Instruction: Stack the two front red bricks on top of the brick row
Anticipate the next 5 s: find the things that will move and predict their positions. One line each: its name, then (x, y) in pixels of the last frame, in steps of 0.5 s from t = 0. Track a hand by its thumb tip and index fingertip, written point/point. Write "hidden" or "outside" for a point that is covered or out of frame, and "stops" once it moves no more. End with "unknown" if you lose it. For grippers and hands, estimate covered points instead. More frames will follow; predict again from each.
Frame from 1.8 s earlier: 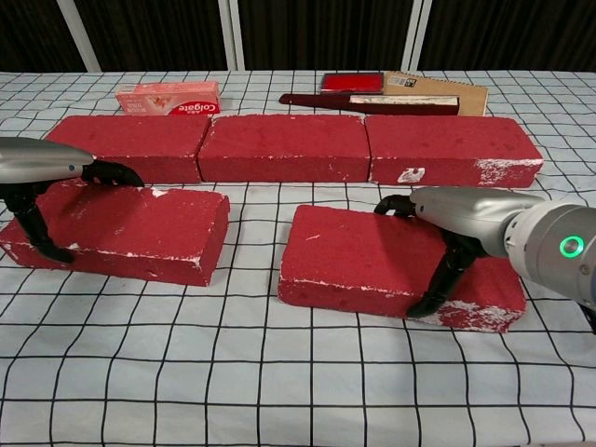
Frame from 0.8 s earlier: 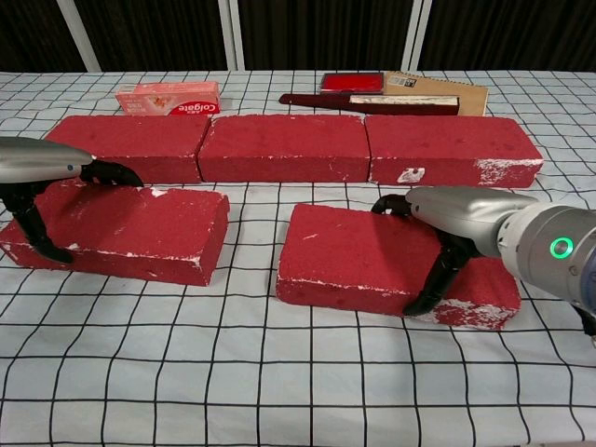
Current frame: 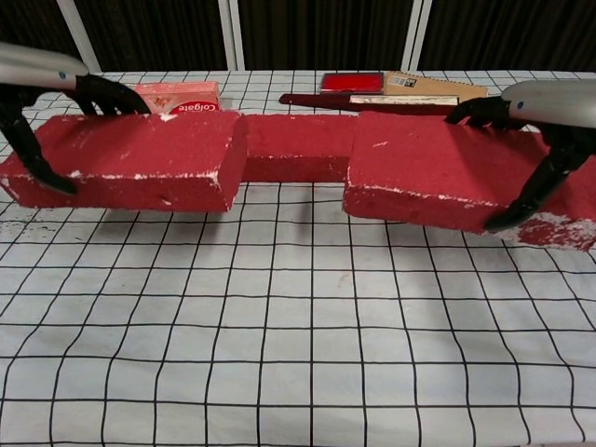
red brick: (129, 159) (152, 74) (174, 71) (177, 85) (177, 92) (179, 98) (183, 105) (187, 108) (188, 111) stops
red brick with white scuffs: (469, 178) (510, 90) (460, 72) (393, 96) (374, 92) (372, 96) (369, 100) (369, 104) (368, 109) stops
left robot hand: (74, 191)/(150, 115) (108, 99)/(164, 34) (140, 92)/(184, 34) (143, 105)/(187, 51) (143, 113)/(184, 58) (146, 118)/(187, 64) (150, 124)/(192, 71) (155, 128)/(198, 73) (157, 131)/(201, 76) stops
right robot hand: (486, 226)/(446, 121) (533, 132)/(494, 38) (474, 102)/(436, 33) (408, 122)/(373, 60) (387, 118)/(357, 56) (384, 122)/(355, 61) (381, 126)/(353, 65) (381, 130)/(351, 69) (380, 134)/(347, 74) (378, 136)/(344, 76) (377, 138)/(345, 78)

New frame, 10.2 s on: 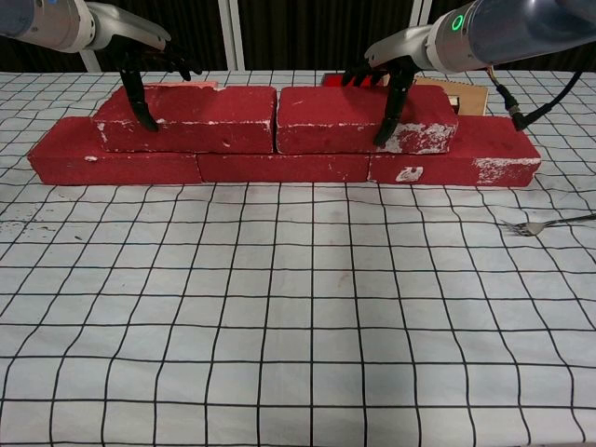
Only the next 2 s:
left robot hand: (156, 130)/(200, 74) (156, 123)/(198, 63) (146, 100)/(185, 34) (98, 75)/(116, 5) outside
right robot hand: (375, 143)/(342, 85) (375, 131)/(342, 69) (413, 91)/(388, 34) (540, 18)/(526, 0) outside

